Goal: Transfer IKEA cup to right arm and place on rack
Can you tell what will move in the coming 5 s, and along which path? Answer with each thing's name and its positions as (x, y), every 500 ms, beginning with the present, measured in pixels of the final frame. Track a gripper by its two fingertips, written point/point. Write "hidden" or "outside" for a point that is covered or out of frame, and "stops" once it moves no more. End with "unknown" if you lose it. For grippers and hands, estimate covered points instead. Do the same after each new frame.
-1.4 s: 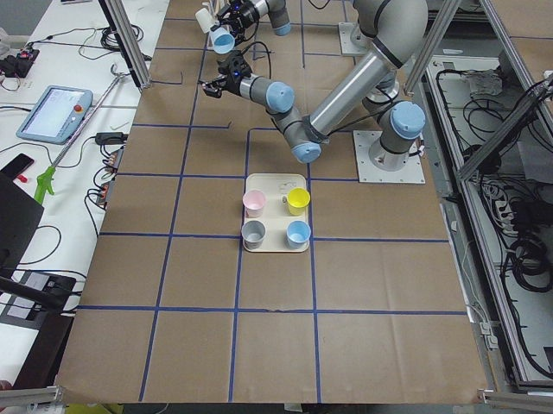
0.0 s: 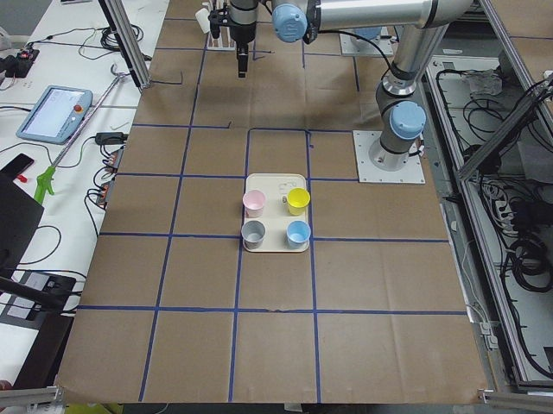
robot's left gripper: (239, 78)/(239, 59) (259, 73)/(256, 55) stops

